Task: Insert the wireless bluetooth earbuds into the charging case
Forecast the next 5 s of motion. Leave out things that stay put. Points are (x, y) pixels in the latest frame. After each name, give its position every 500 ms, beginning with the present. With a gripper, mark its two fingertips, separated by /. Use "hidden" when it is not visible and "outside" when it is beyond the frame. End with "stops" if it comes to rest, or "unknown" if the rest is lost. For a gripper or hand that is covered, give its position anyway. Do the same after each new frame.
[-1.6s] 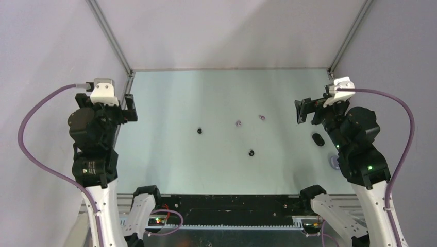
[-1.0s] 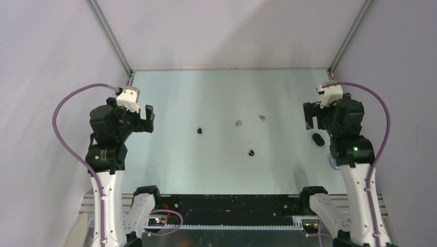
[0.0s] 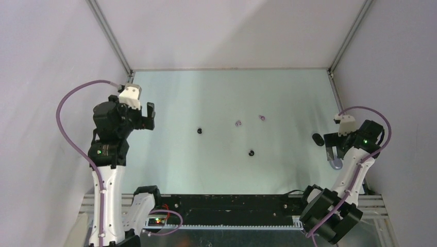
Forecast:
purple charging case: (336, 162) (336, 162) (336, 162) (336, 162) (336, 162) (336, 162) (336, 162) hidden (262, 131) (260, 136) (261, 136)
robot's right gripper: (329, 154)/(351, 151) (329, 159)/(349, 156) (331, 163)/(350, 161) (332, 164)/(350, 163) (328, 163)/(346, 162) (326, 162)/(343, 160) (331, 161)/(340, 160) (293, 123)/(301, 117) (253, 134)/(260, 129) (257, 135)/(264, 131) (257, 139)/(271, 134)

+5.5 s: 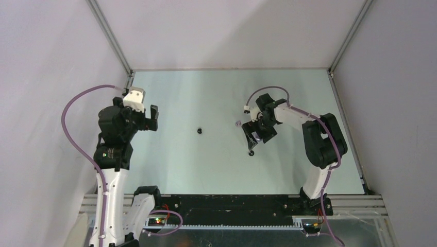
robot's left gripper: (135, 107)/(157, 112) (134, 107)/(157, 112) (134, 107)/(157, 112) (134, 107)/(157, 112) (134, 107)/(157, 112) (134, 107)/(157, 112) (134, 107)/(157, 112) (134, 107)/(157, 112) (134, 107)/(157, 112) (150, 100)/(172, 108) (206, 88)/(221, 100)
robot's right gripper: (250, 148)/(263, 142) (243, 153)/(255, 143) (255, 148)/(267, 138) (254, 150)/(266, 141) (246, 151)/(258, 141) (241, 153)/(251, 141) (261, 128)/(265, 112) (260, 138)/(256, 122) (259, 141)/(256, 131) (255, 131)/(255, 122) (245, 124)/(248, 113)

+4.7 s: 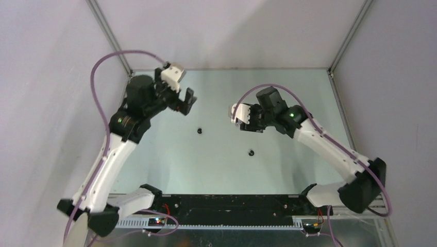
purple charging case: hidden hidden hidden hidden (241, 121) (234, 123) (238, 134) (239, 136) (240, 137) stops
robot's left gripper: (176, 84)/(196, 97) (223, 100)/(235, 111) (235, 108)/(246, 119) (244, 115)/(248, 120) (242, 118)/(245, 123) (235, 122)/(237, 127) (240, 133)/(241, 139) (240, 135)/(241, 141) (241, 136)/(242, 143) (241, 136)/(242, 145) (240, 128)/(243, 147)
robot's right gripper: (248, 125)/(249, 115) (243, 120)/(247, 110) (243, 121)/(248, 111) (239, 122)/(244, 111) (239, 128)/(247, 107) (246, 139)/(249, 118) (243, 143)/(243, 126) (243, 144)/(242, 135) (242, 144)/(241, 138) stops

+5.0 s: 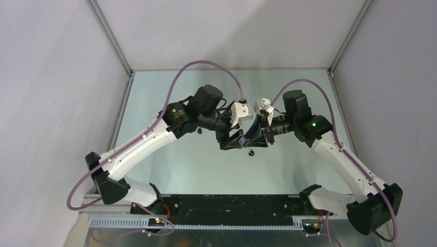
purple charging case: (242, 140) (240, 133) (239, 128) (239, 125) (238, 123) (238, 123) (238, 123) (238, 124) (239, 125) (238, 127) (237, 130)
robot's left gripper: (240, 128)/(243, 147) (232, 120)/(236, 141) (237, 127)/(238, 147) (238, 130)/(238, 145) (239, 127)/(240, 138) (238, 127)/(240, 137) (238, 125)/(240, 136) (238, 124)/(240, 135) (238, 127)/(240, 133) (237, 129)/(238, 135) (238, 133)/(239, 139)
robot's right gripper: (243, 144)/(242, 139) (245, 139)/(244, 134) (243, 134)/(243, 129) (242, 131)/(243, 126) (240, 129)/(241, 124) (240, 129)/(241, 124) (241, 128)/(241, 124) (241, 131)/(241, 127) (241, 131)/(241, 126) (245, 136)/(245, 119) (241, 132)/(244, 116)

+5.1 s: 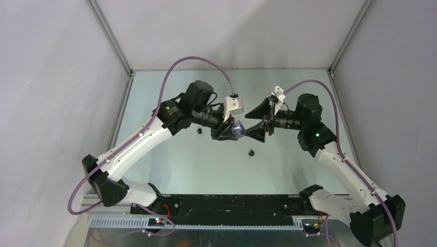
purple charging case: (237, 130) (236, 129) (228, 128) (216, 126) (213, 131) (214, 137) stops
purple earbud: hidden (262, 117) (262, 117) (262, 117) (262, 117) (262, 117) (262, 117) (262, 117) (261, 118) hidden (252, 121)
robot's left gripper: (238, 133)/(238, 139) (236, 134)/(237, 140) (221, 114)/(223, 120) (217, 128)/(218, 134) (214, 130)/(216, 137) (220, 138)/(220, 145) stops
robot's right gripper: (242, 131)/(245, 116) (249, 125)/(255, 108) (258, 111)/(268, 98) (258, 103)/(271, 96) (267, 106)/(279, 99) (264, 110)/(274, 105) (262, 113)/(269, 111) (260, 115)/(269, 114) (255, 118)/(264, 117) (248, 124)/(256, 123) (253, 121)/(260, 117)

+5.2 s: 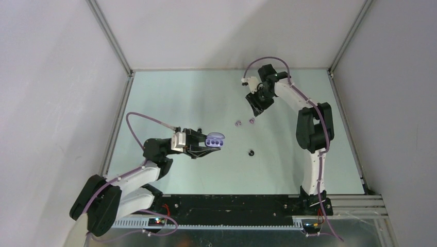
purple earbud: (252, 121) (251, 121) (250, 124) (249, 126) (249, 126) (249, 126) stops
robot's right gripper: (255, 116)/(261, 111) (253, 116)/(258, 112) (254, 124)/(257, 120) (253, 130)/(256, 127) (255, 122)/(259, 120) (252, 126)/(255, 125) (252, 125)/(254, 124) (250, 125)/(252, 124) (249, 127)/(251, 126) stops

